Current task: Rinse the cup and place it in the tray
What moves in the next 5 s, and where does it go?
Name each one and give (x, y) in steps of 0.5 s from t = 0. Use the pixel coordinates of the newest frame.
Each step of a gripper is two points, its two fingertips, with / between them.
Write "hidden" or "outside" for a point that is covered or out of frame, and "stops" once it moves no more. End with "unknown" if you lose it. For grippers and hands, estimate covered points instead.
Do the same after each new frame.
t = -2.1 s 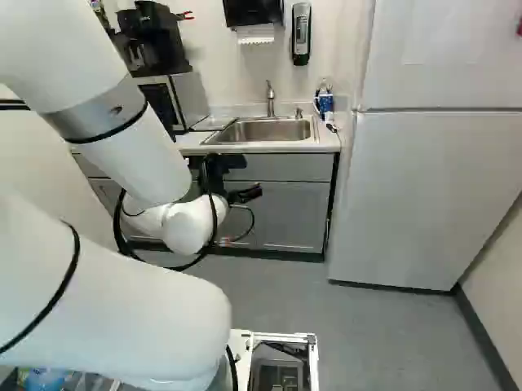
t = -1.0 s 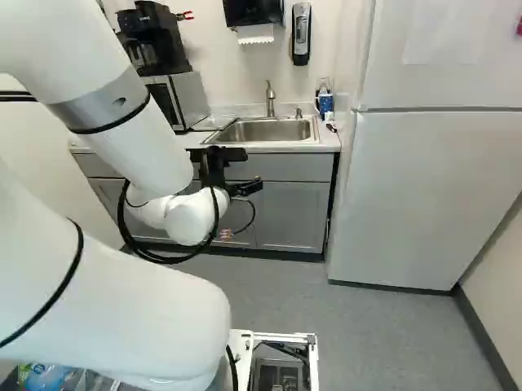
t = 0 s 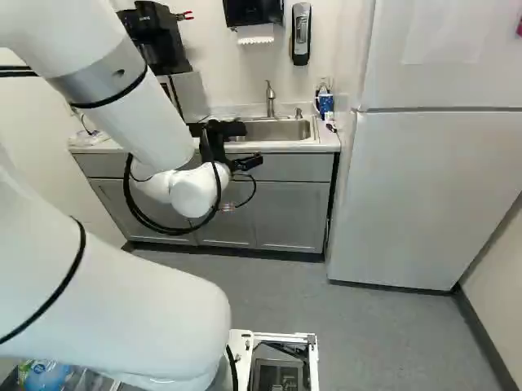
black robot gripper: (211, 158)/(261, 159) (211, 147)/(261, 148) (210, 137)/(260, 137) (209, 127)/(260, 127) (208, 119)/(259, 119) (208, 111)/(257, 111) (207, 104)/(256, 104) (206, 97)/(255, 96) (205, 89)/(254, 88) (203, 79)/(253, 78) (202, 72)/(252, 72)

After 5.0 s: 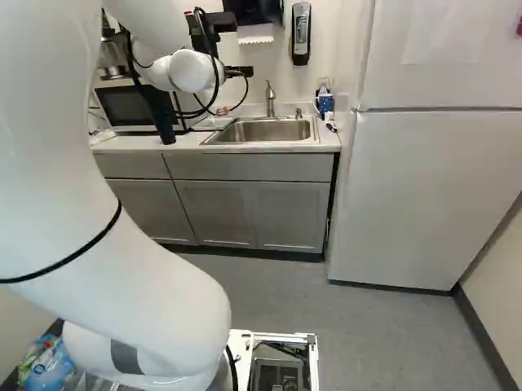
dark blue cup: (165, 130) (165, 130) (162, 131) (160, 132) (158, 134) (155, 136) (154, 138) (156, 139) (148, 142) (143, 143) (143, 143)
metal faucet handle: (269, 86) (269, 86) (269, 87) (271, 87) (278, 88) (285, 90) (292, 91) (301, 92) (297, 93) stops

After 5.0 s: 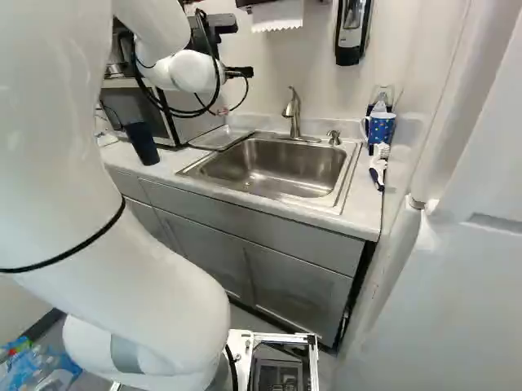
black robot gripper: (204, 72)/(253, 72) (211, 76)/(258, 76) (220, 80)/(265, 81) (230, 82)/(273, 83) (241, 84)/(283, 87) (248, 85)/(288, 88) (253, 86)/(293, 88) (255, 84)/(295, 87) (255, 81)/(295, 83) (255, 77)/(295, 79) (256, 76)/(296, 77)

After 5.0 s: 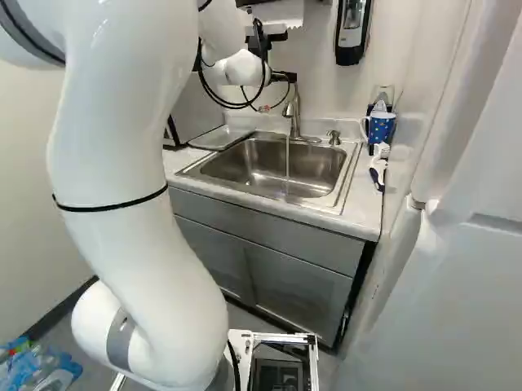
black robot gripper: (256, 76)/(296, 77) (261, 76)/(303, 78) (264, 83)/(309, 85) (261, 102)/(308, 104) (256, 126)/(306, 129) (252, 136)/(303, 139) (249, 137)/(300, 140) (236, 138)/(286, 139) (221, 138)/(271, 139) (208, 140)/(257, 139) (195, 142)/(242, 139)

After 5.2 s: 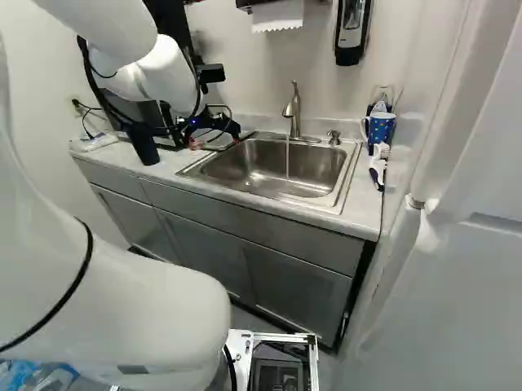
black robot gripper: (190, 143)/(237, 139) (177, 145)/(223, 140) (164, 146)/(209, 140) (151, 148)/(195, 139) (140, 151)/(184, 141) (133, 154)/(176, 144) (128, 155)/(170, 145) (124, 154)/(165, 145) (123, 153)/(163, 144) stops

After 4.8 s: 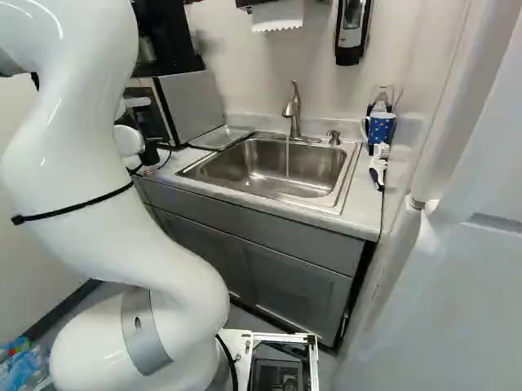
dark blue cup: (143, 143) (143, 143) (143, 143) (143, 143) (142, 141) (148, 136) (158, 132) (170, 131) (183, 129) (195, 128) (207, 127)
black robot gripper: (123, 152)/(161, 145) (124, 152)/(160, 146) (127, 152)/(158, 147) (131, 152)/(155, 147) (130, 149)/(154, 145) (136, 144)/(161, 140) (147, 139)/(171, 135) (158, 136)/(184, 131) (170, 133)/(196, 129) (182, 132)/(209, 127) (194, 130)/(222, 126)

